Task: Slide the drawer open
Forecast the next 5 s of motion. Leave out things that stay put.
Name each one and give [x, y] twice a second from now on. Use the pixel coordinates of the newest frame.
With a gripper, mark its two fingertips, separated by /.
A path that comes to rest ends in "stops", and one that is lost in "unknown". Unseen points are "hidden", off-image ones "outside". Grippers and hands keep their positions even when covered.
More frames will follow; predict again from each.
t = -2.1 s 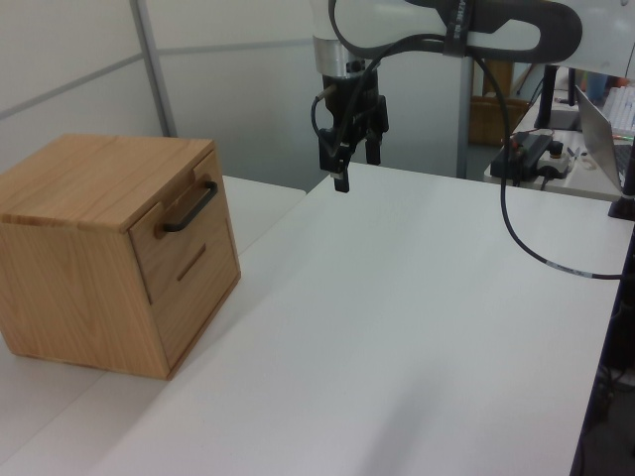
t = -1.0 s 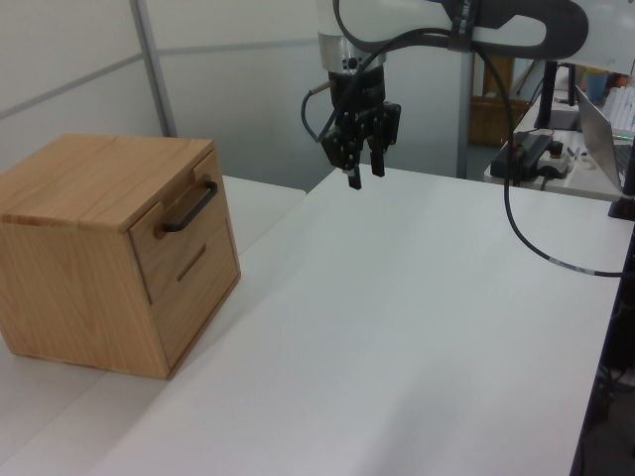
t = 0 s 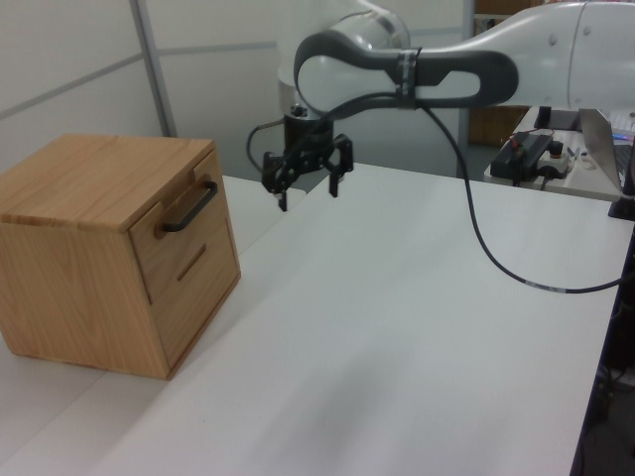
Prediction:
gripper: [335, 194]/[288, 208] [327, 194]/[280, 206] [334, 177]/[285, 191] [377, 160]/[324, 174] [396, 183]/[342, 179] [347, 201]/[299, 175] [290, 211]/[250, 178] [248, 213]/[212, 180] [224, 229]/[189, 200] [204, 231]/[184, 215] [195, 220]/[187, 214]

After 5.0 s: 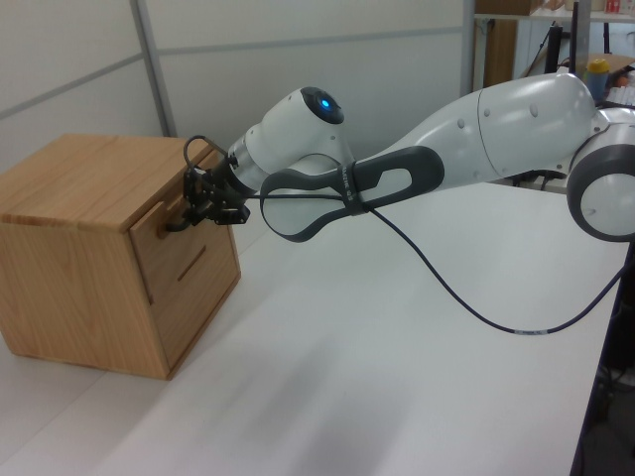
wooden drawer with black handle: [131, 218] [153, 220] [166, 221] [168, 221] [168, 221] [171, 222] [180, 222] [205, 225] [233, 227] stops
gripper: [195, 220]/[187, 214] [217, 220]/[209, 215] [264, 212]/[254, 209] [279, 212]/[262, 207] [266, 207]/[225, 190] [264, 215]/[232, 204] [256, 217]/[247, 214] [291, 220]/[282, 219] [319, 218]/[309, 218] [326, 196]/[308, 197] [362, 165]/[320, 177]

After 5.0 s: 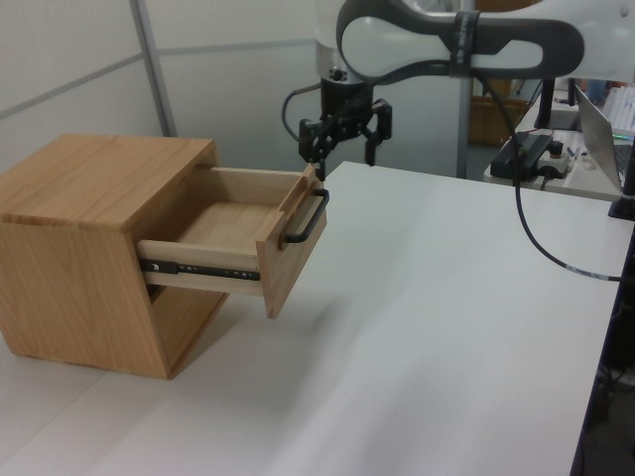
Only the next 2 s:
gripper: [366, 164]/[322, 177] [394, 154]/[358, 180] [391, 155]/[368, 186] [382, 167]/[361, 195] [380, 183]/[358, 211]

